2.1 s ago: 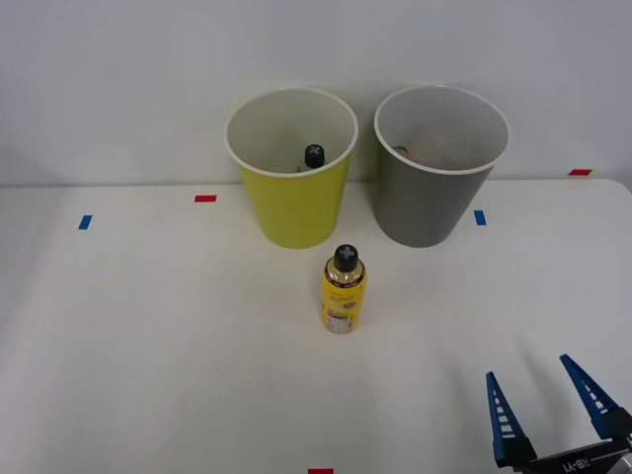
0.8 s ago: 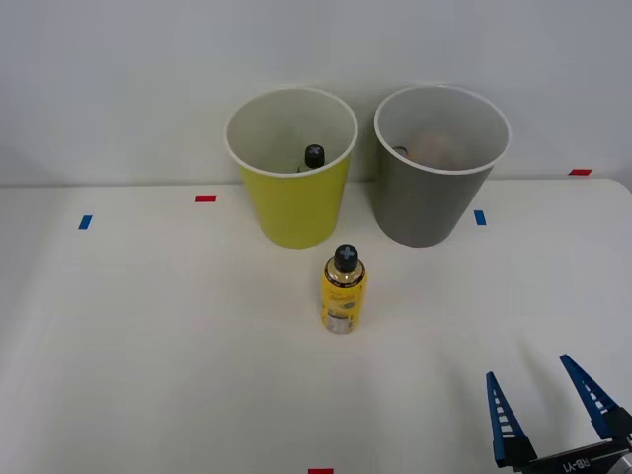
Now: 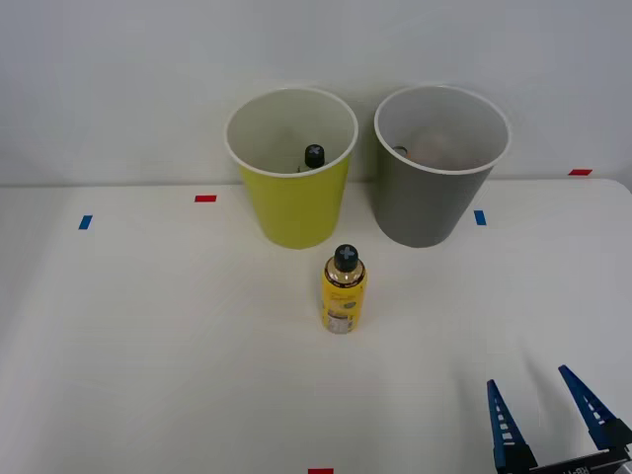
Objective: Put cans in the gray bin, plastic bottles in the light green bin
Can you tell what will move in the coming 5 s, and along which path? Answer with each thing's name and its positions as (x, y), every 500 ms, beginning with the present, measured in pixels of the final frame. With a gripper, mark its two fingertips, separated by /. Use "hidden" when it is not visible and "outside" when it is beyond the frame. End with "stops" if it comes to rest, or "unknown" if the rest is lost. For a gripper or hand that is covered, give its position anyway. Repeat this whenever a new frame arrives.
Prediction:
robot's right gripper: (494, 387)/(561, 374) (472, 384)/(536, 364) (419, 371)/(481, 339) (378, 338)/(435, 306) (332, 301)/(388, 272) (317, 287)/(373, 260) (312, 282)/(369, 258) (314, 281)/(371, 258) (309, 281)/(366, 258) (306, 282)/(363, 258) (314, 278)/(358, 258)

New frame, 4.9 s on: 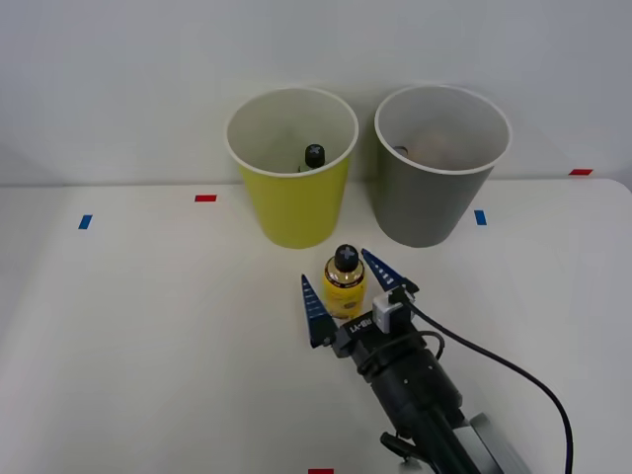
yellow-labelled plastic bottle: (343, 292) (348, 293) (350, 294) (359, 291) (367, 227) (339, 136) (305, 67) (299, 54) (291, 59) (286, 83) (281, 177)
robot's right gripper: (307, 280)/(361, 257) (332, 270)/(346, 264) (331, 271)/(343, 266) (345, 264)/(358, 260) (355, 193)/(370, 190) (333, 77)/(349, 79) (301, 18)/(315, 22) (290, 21)/(304, 24) (284, 28)/(298, 30) (264, 23)/(305, 31) (250, 21)/(318, 32)

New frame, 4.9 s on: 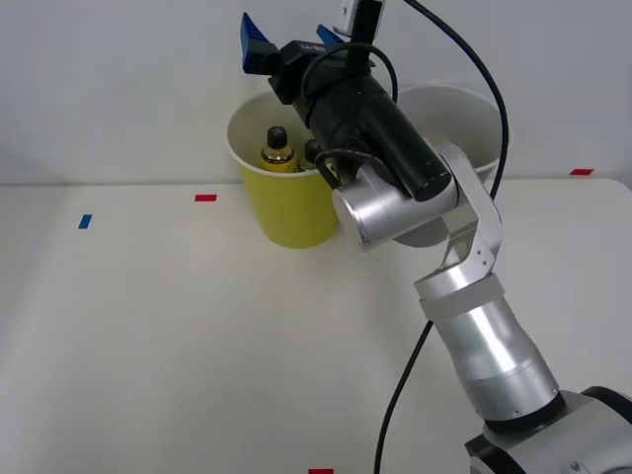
yellow-labelled plastic bottle: (281, 176) (280, 182) (271, 185) stops
robot's right gripper: (249, 21)/(318, 32) (250, 21)/(319, 31) (260, 16)/(327, 26) (310, 50)/(374, 56) (384, 162)/(449, 153) (446, 260)/(518, 251) (494, 340)/(572, 335) (512, 370)/(594, 370) (515, 425)/(592, 421) (531, 440)/(596, 436) (509, 437)/(570, 424)

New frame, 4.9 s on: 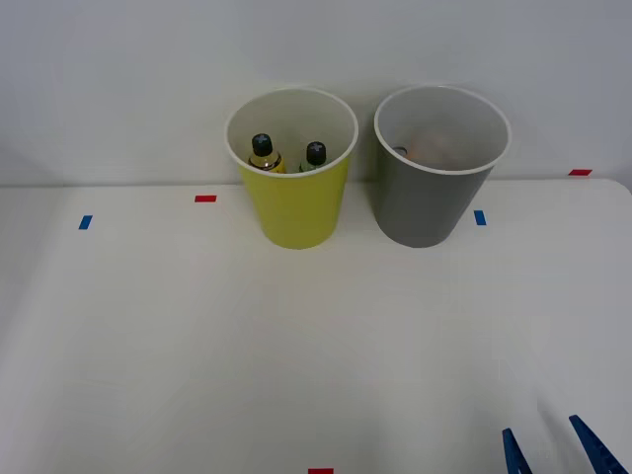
robot's right gripper: (515, 437)/(576, 426) (495, 437)/(554, 424) (498, 437)/(556, 425) (496, 437)/(552, 421) (498, 440)/(554, 421) (495, 447)/(556, 425) (499, 448)/(561, 424) (501, 454)/(563, 426) stops

